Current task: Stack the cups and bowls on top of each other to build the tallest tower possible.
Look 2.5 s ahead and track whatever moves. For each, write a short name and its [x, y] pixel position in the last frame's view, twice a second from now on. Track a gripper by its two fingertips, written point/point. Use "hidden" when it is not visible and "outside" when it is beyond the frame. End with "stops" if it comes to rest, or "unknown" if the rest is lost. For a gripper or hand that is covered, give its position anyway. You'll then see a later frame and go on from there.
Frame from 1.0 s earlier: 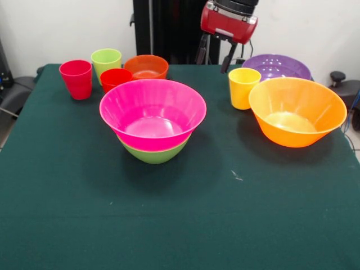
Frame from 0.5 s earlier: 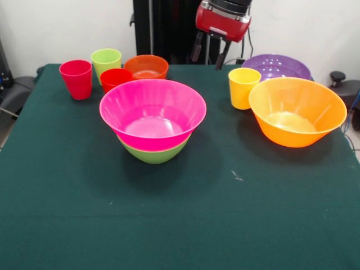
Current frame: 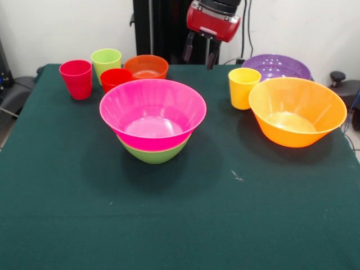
gripper: [206, 69]/[189, 62] [209, 70]/[192, 63] [209, 69]/[193, 63] [212, 66]/[196, 60] [217, 66]/[200, 60] [225, 65]/[208, 59]

